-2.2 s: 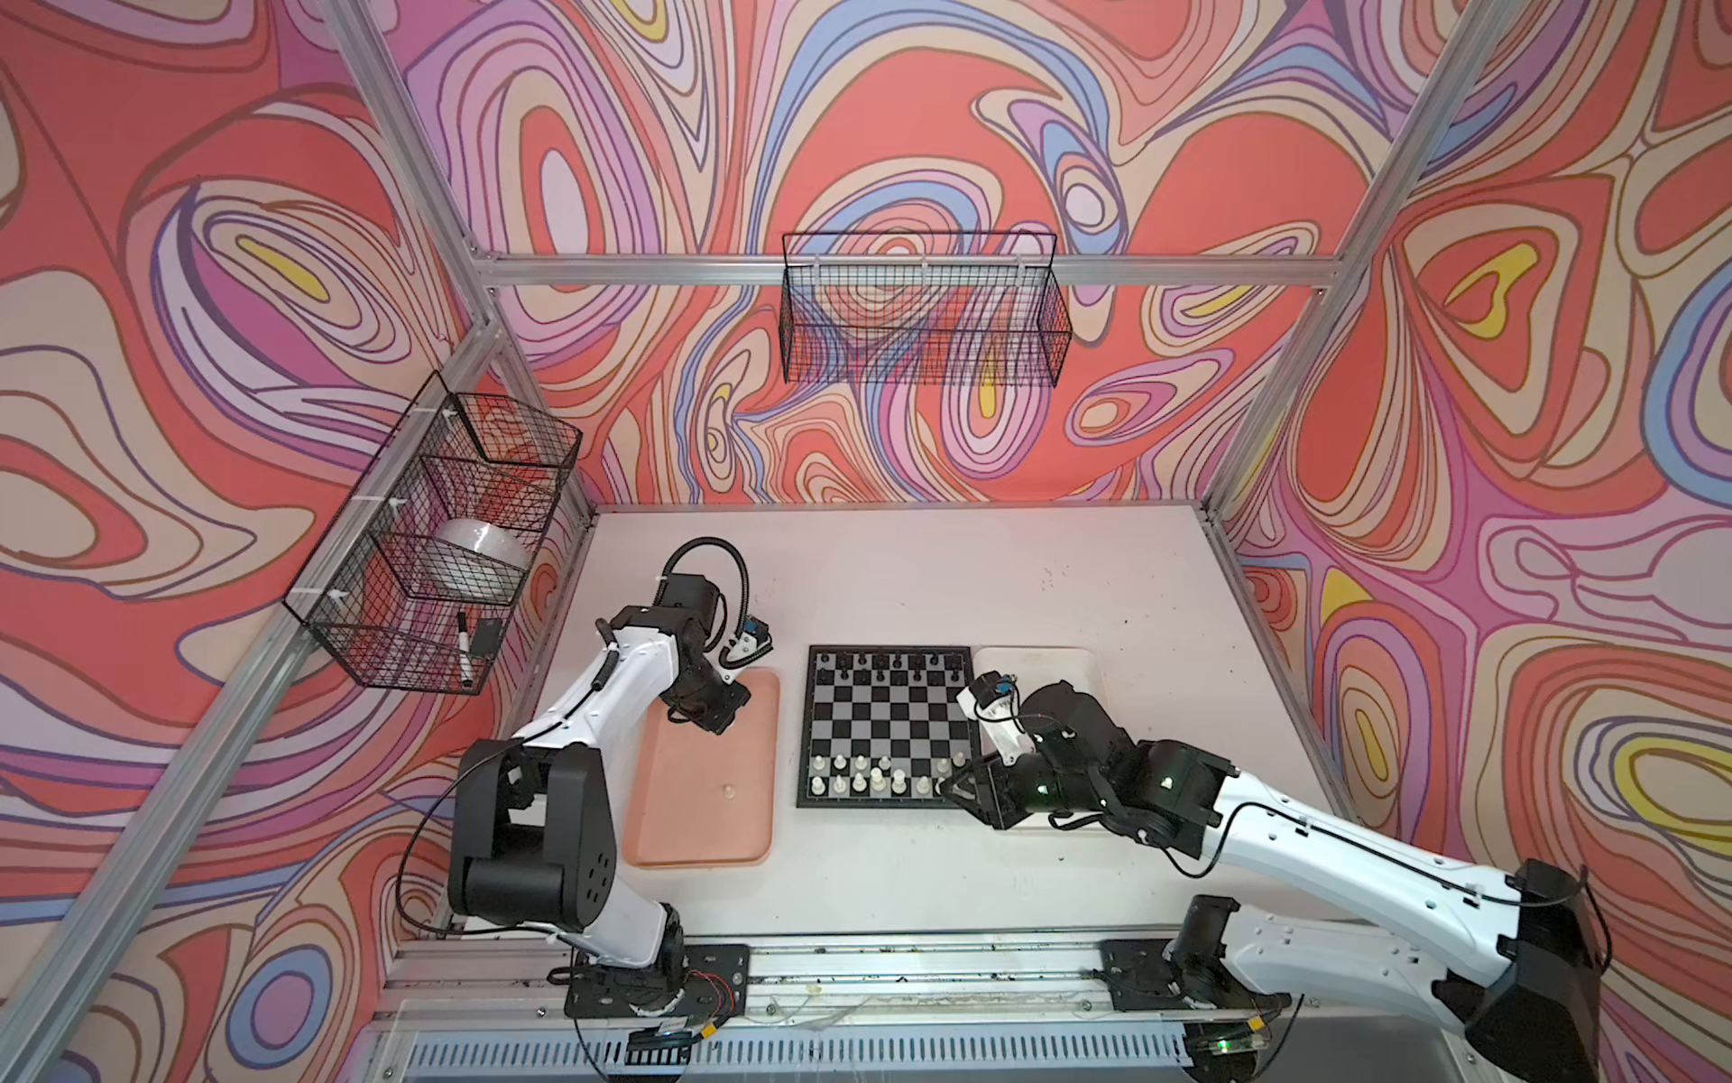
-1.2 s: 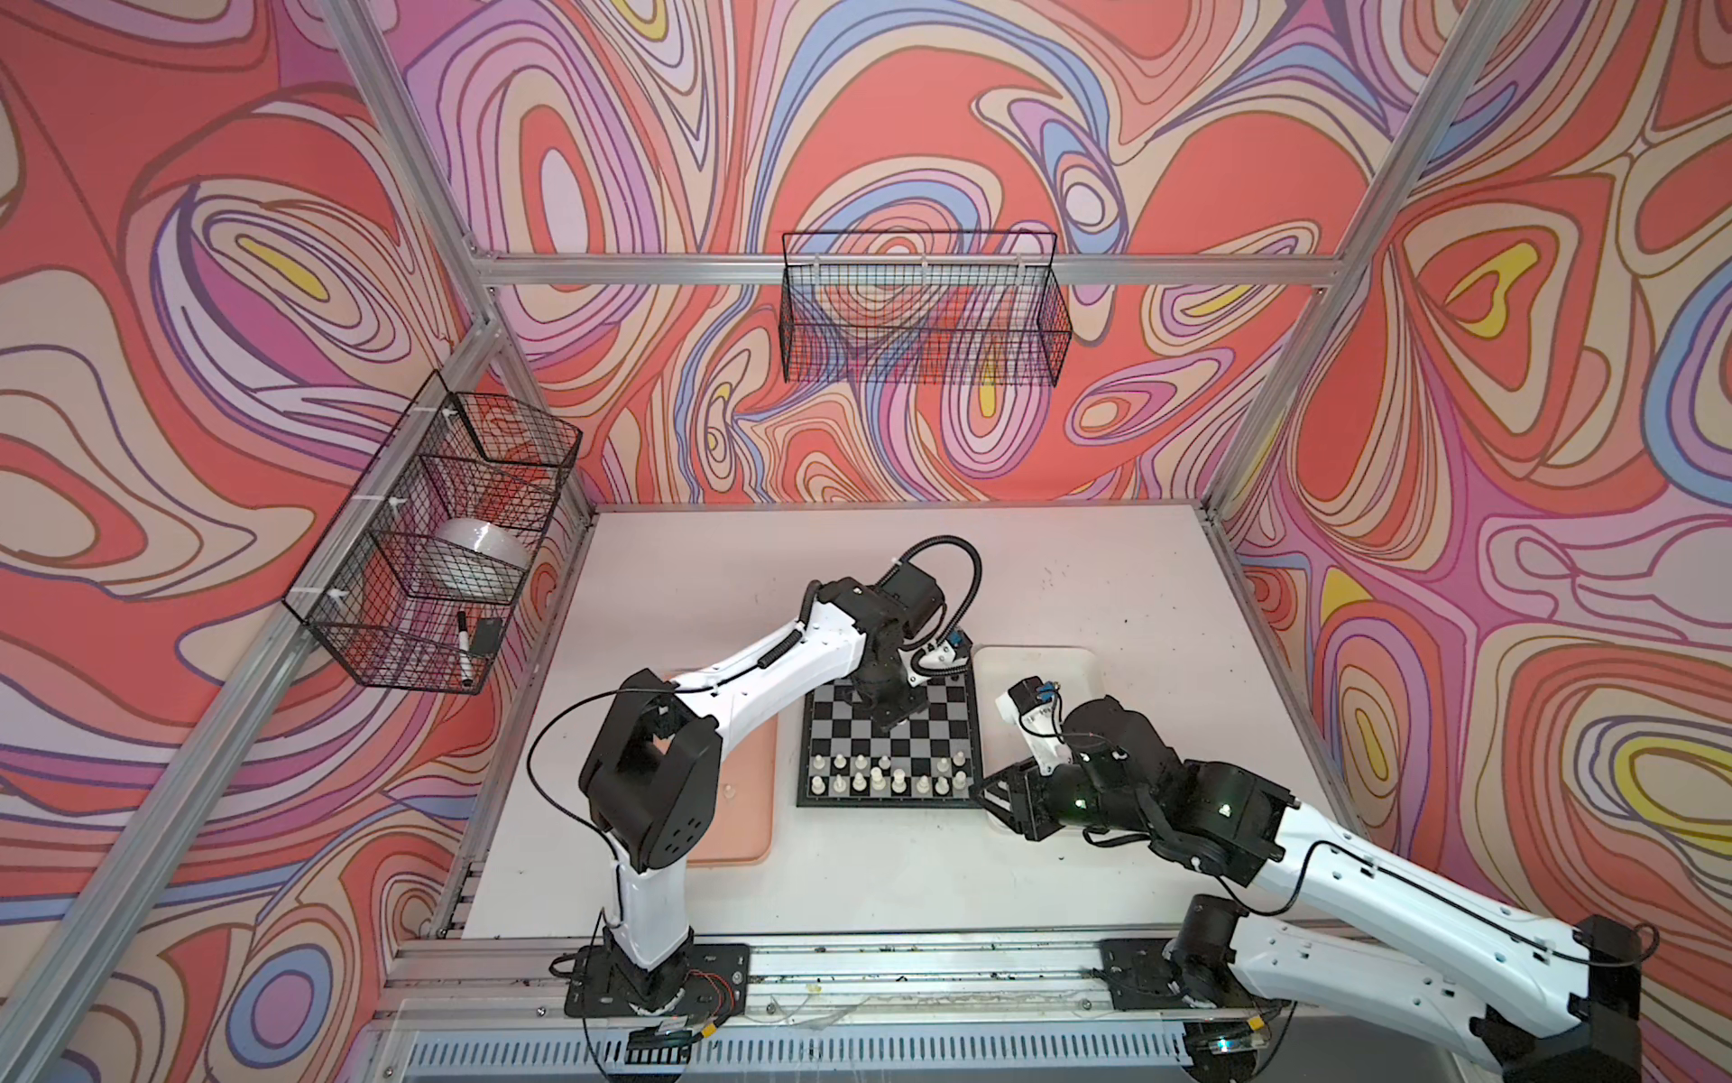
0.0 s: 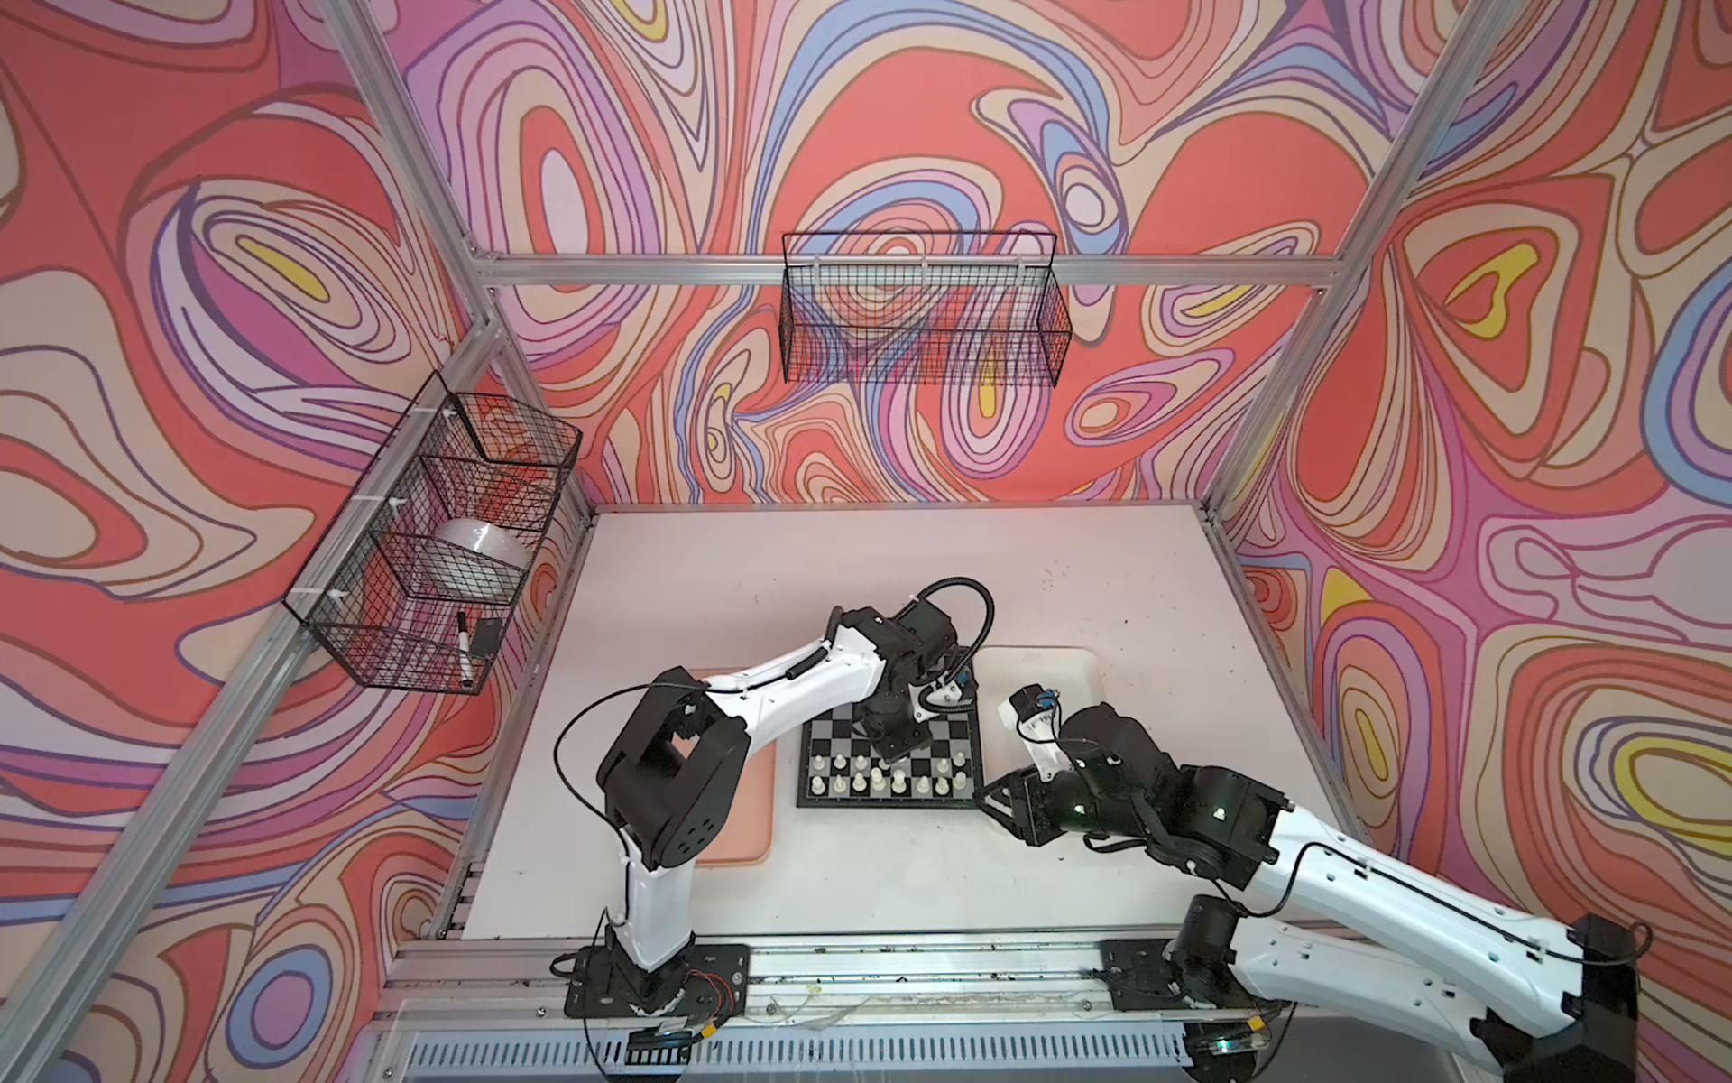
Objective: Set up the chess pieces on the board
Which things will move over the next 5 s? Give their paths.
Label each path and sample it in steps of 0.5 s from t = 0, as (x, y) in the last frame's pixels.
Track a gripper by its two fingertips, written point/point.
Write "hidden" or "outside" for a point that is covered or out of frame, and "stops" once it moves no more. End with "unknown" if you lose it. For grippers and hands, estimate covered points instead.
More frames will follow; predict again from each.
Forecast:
robot's left gripper: (900, 751)/(902, 755) (902, 758)/(903, 761) (901, 761)/(904, 765) (900, 759)/(905, 768) (901, 755)/(907, 766) (903, 744)/(909, 756) (861, 705)/(869, 717) (715, 757)/(726, 765) (717, 778)/(728, 787) stops
robot's right gripper: (975, 799)/(989, 794) (976, 801)/(989, 795) (976, 801)/(989, 796) (977, 801)/(990, 795) (977, 801)/(990, 796) (977, 801)/(990, 795) (977, 800)/(991, 794) (951, 807)/(964, 801) (934, 801)/(947, 794) stops

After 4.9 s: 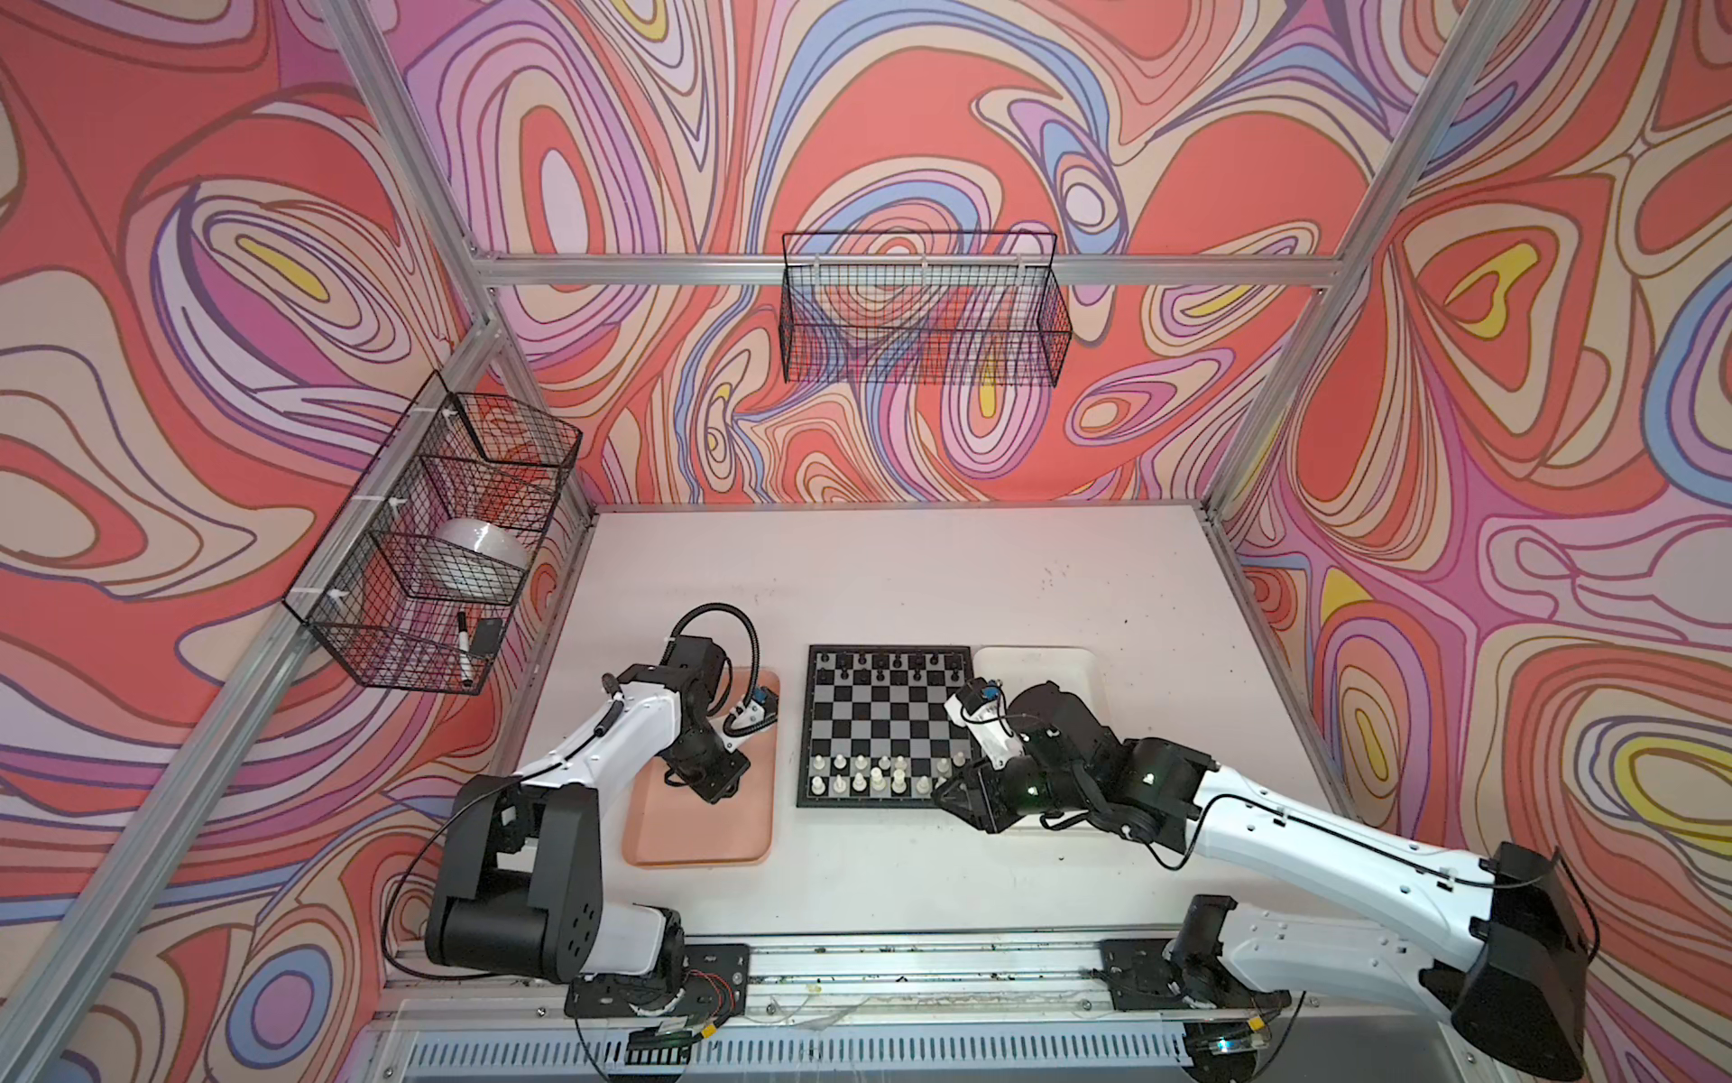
robot's left gripper: (722, 784)/(733, 793) (724, 784)/(733, 792) (726, 784)/(734, 792) (724, 788)/(730, 794) (725, 787)/(728, 790) (749, 742)/(752, 745) (839, 696)/(841, 700) (914, 719)/(916, 723) (919, 745)/(921, 748) (921, 759)/(923, 762) (923, 764)/(924, 767)
robot's right gripper: (934, 799)/(947, 792) (934, 798)/(947, 792) (935, 797)/(948, 790) (936, 798)/(949, 791) (938, 799)/(951, 792) (941, 799)/(954, 792) (956, 801)/(969, 795) (986, 805)/(999, 799) stops

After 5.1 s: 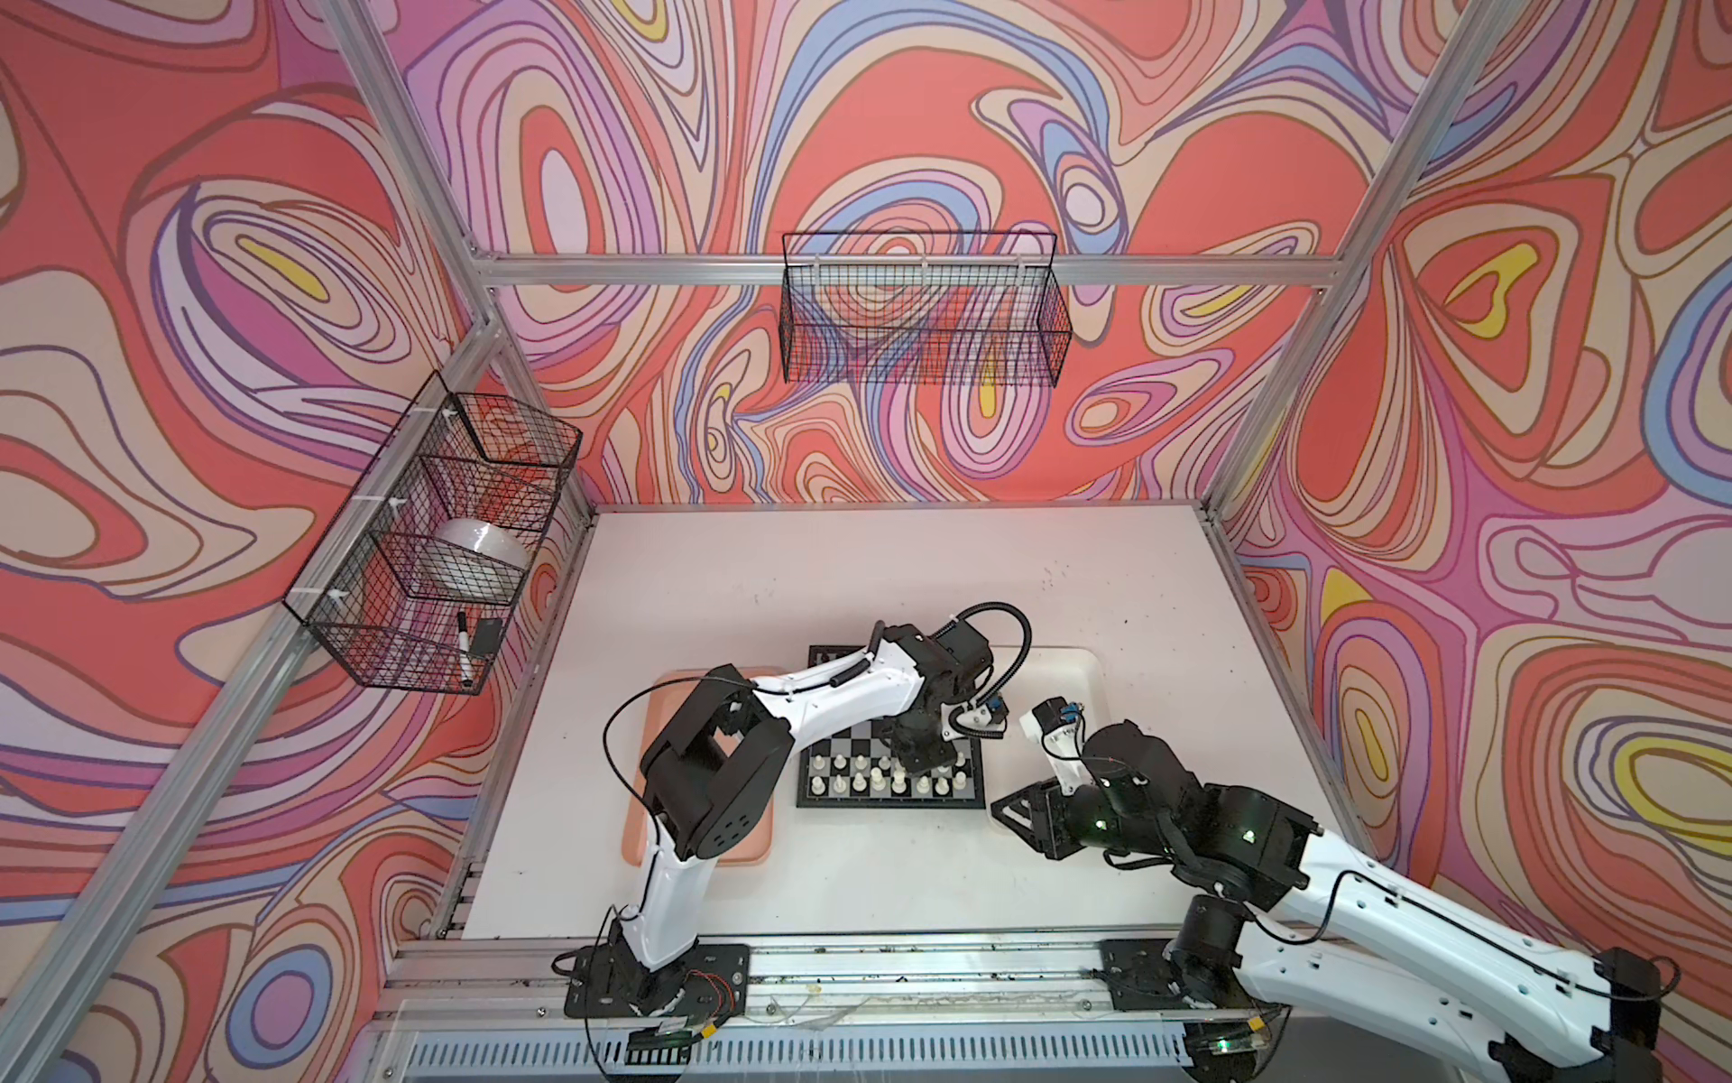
robot's left gripper: (923, 764)/(924, 767) (921, 758)/(926, 771) (924, 752)/(930, 769) (922, 748)/(929, 766) (895, 693)/(911, 726) (806, 641)/(837, 670) (714, 648)/(764, 652) (684, 655)/(746, 658) (669, 670)/(733, 669) (665, 656)/(729, 654) (665, 657)/(730, 654)
robot's right gripper: (993, 809)/(1007, 804) (994, 810)/(1008, 805) (994, 809)/(1008, 804) (994, 807)/(1009, 802) (999, 729)/(1058, 720) (1077, 602)/(1148, 622) (1113, 588)/(1178, 612) (1134, 615)/(1199, 637) (1113, 627)/(1178, 642) (1100, 621)/(1162, 629) (1098, 623)/(1159, 631)

